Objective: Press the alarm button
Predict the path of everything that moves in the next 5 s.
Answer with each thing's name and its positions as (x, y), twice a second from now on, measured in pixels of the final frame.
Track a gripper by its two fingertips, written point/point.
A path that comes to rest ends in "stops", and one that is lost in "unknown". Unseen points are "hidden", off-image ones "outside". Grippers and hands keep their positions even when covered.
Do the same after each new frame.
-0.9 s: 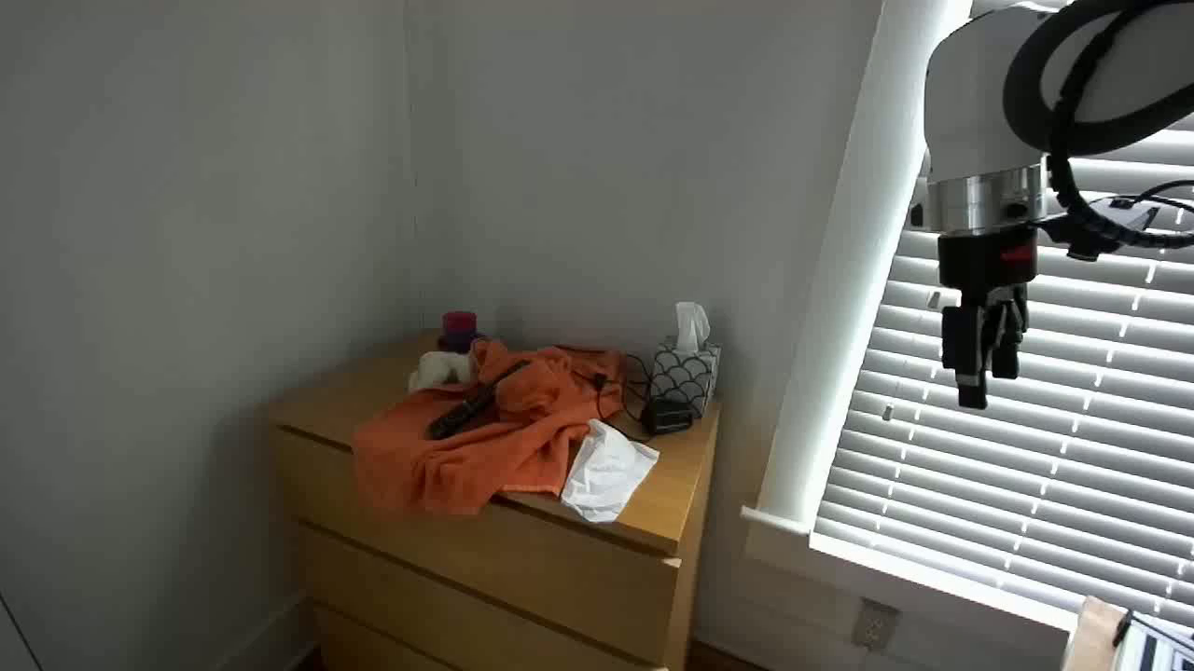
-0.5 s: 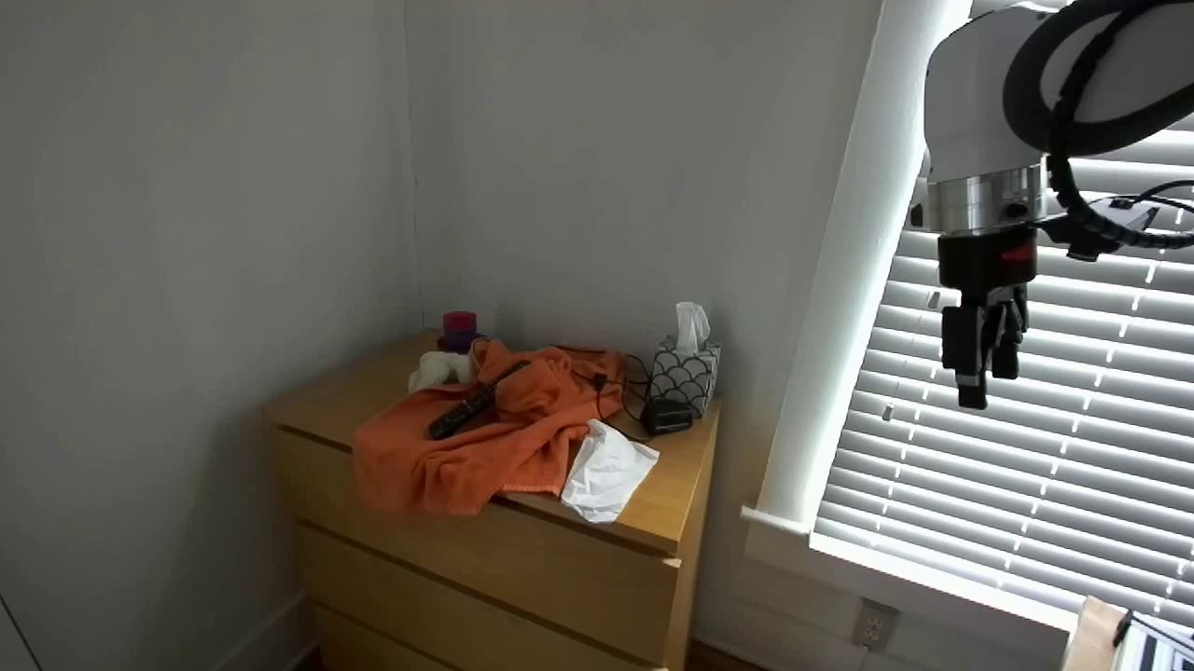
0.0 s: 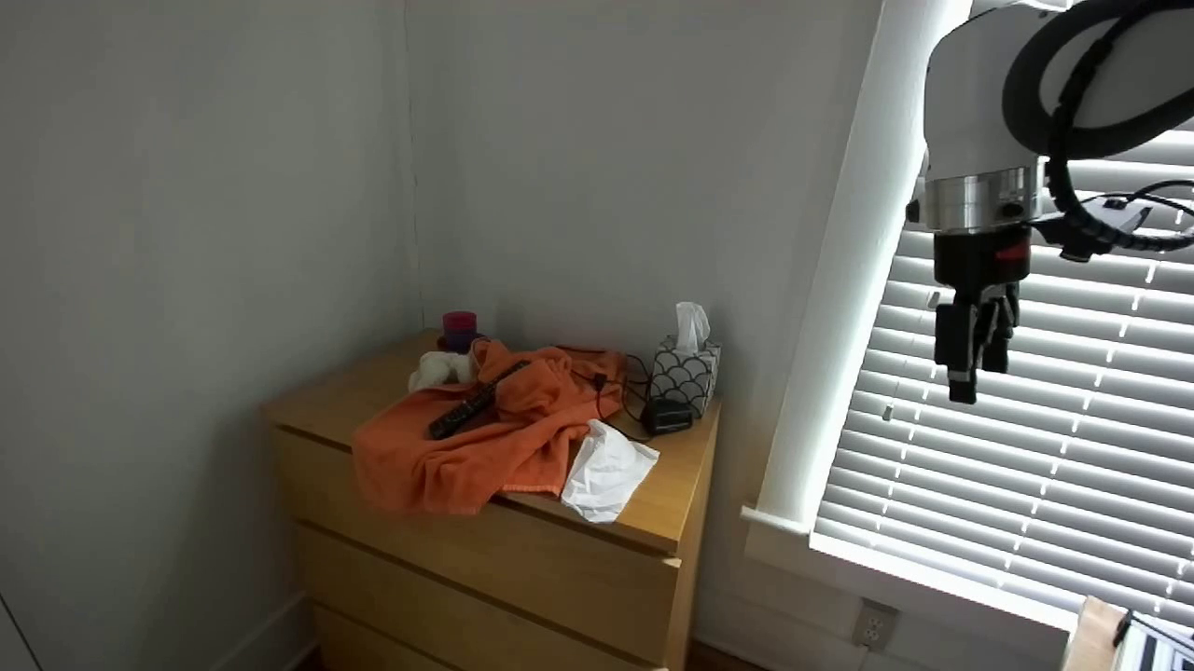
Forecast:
gripper: (993, 372)/(964, 400) (866, 320)/(845, 347) (783, 326)/(765, 342) (717, 346)/(710, 349) (702, 368)/(702, 368) (702, 365)/(701, 365) (691, 378)/(690, 379) (683, 396)/(682, 396) (679, 404)/(679, 404) stops

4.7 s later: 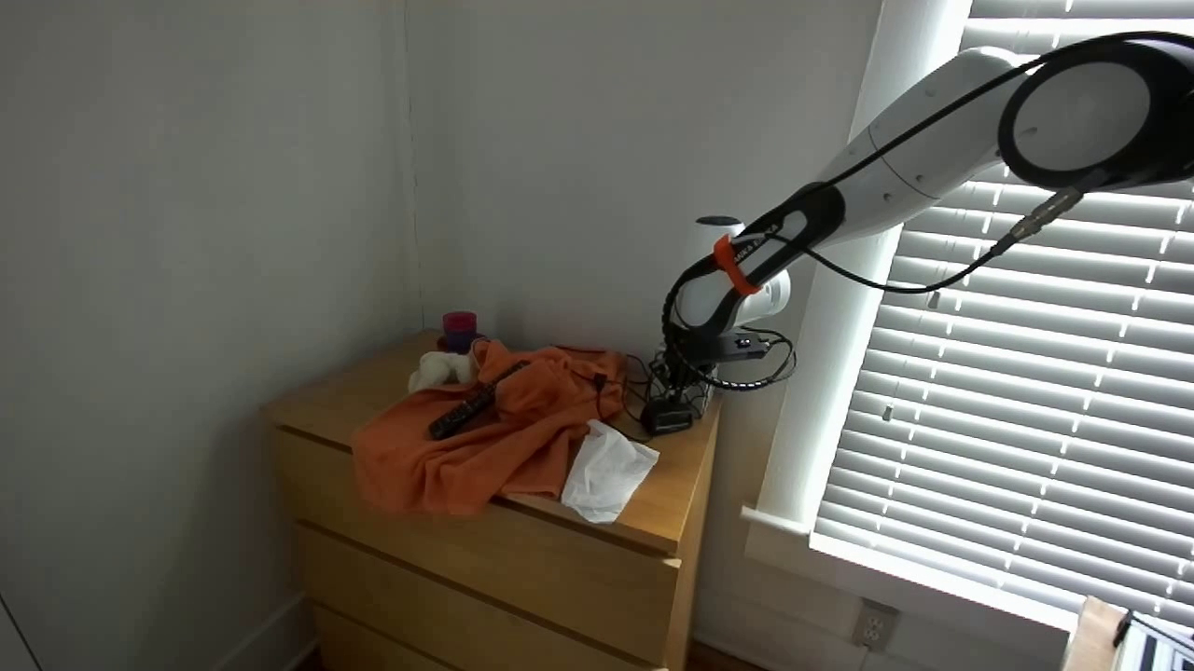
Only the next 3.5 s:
gripper: (674, 401)/(674, 401) (670, 404)/(670, 404) (669, 404)/(669, 404) (669, 407)/(668, 407) (669, 409)/(668, 409) (669, 404)/(668, 404) (674, 360)/(668, 361) (677, 315)/(647, 319)

